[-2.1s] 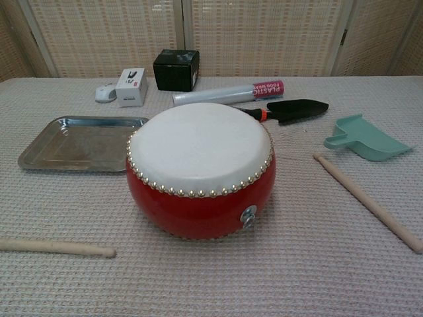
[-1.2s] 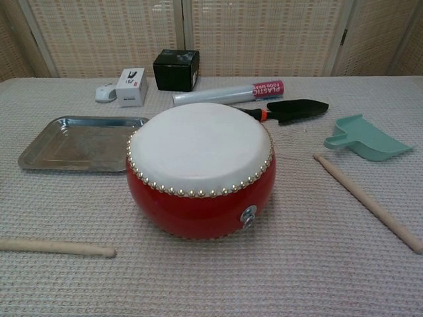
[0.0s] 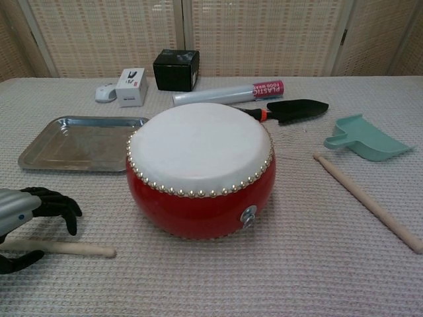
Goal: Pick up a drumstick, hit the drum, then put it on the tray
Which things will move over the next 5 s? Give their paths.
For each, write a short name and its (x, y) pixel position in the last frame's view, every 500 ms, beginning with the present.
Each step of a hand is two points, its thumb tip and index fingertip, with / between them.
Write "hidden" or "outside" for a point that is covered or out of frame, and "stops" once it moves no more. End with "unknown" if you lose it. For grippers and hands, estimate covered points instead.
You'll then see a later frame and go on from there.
wooden drumstick: (48, 247) (52, 248) (59, 253) (50, 226) (33, 189) (30, 182) (36, 172) (56, 149) (84, 147) (73, 148) (63, 150)
left robot hand: (43, 253)/(73, 234) (51, 257)/(71, 243) (56, 256)/(69, 249) (51, 230)/(63, 220) (25, 187)/(45, 166) (0, 168)/(33, 139) (18, 155)/(47, 134) (92, 143)/(85, 128) (104, 157)/(97, 140) (94, 149)/(87, 141) (92, 148)/(84, 146)

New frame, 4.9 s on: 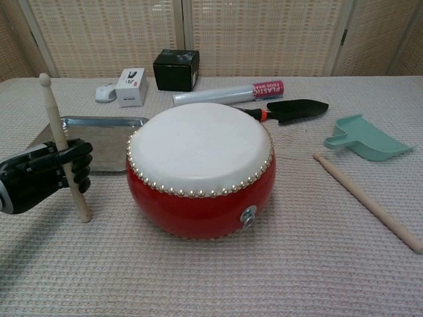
wooden drumstick: (65, 149) (59, 151) (55, 155) (47, 159) (41, 161) (34, 157) (29, 146) (43, 120) (107, 109) (147, 90) (147, 80)
left robot hand: (91, 147)/(84, 145) (97, 161)/(86, 151) (98, 179)/(82, 160) (91, 187)/(73, 169) (89, 196)/(62, 183) (83, 193)/(41, 190) (70, 175)/(25, 176) (66, 144)/(26, 139) (94, 120)/(80, 105) (128, 98)/(119, 83) (132, 93)/(116, 78)

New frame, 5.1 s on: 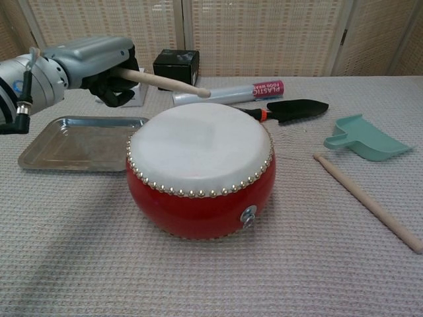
wooden drumstick: (147, 79) (139, 96) (135, 94) (131, 96) (127, 79) (129, 91) (123, 109) (127, 94) (131, 92) (130, 109) (132, 102)
left robot hand: (132, 93)/(115, 78) (124, 104)/(113, 92) (120, 101)/(109, 90) (117, 104)/(106, 92) (118, 94)/(100, 81) (116, 104)/(100, 93) (110, 118)/(99, 106) (112, 105)/(98, 95) (116, 104)/(101, 94) (115, 118)/(104, 107) (116, 111)/(104, 101)

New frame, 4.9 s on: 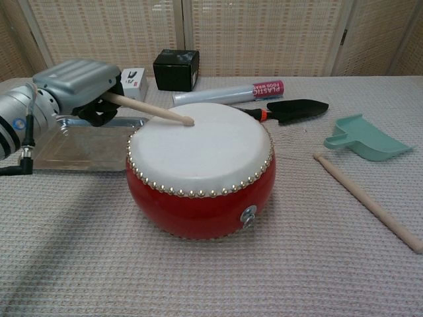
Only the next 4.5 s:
wooden drumstick: (132, 104) (133, 90) (130, 109) (125, 101) (99, 70) (90, 110) (101, 122) (105, 129) (105, 135) (96, 143)
left robot hand: (116, 112)/(104, 102) (119, 104)/(103, 93) (114, 120)/(103, 109) (111, 114)/(98, 102) (87, 87)/(71, 75) (70, 121)/(67, 110) (79, 126)/(88, 115) (83, 133)/(102, 99) (85, 136)/(102, 95) (79, 126)/(96, 82)

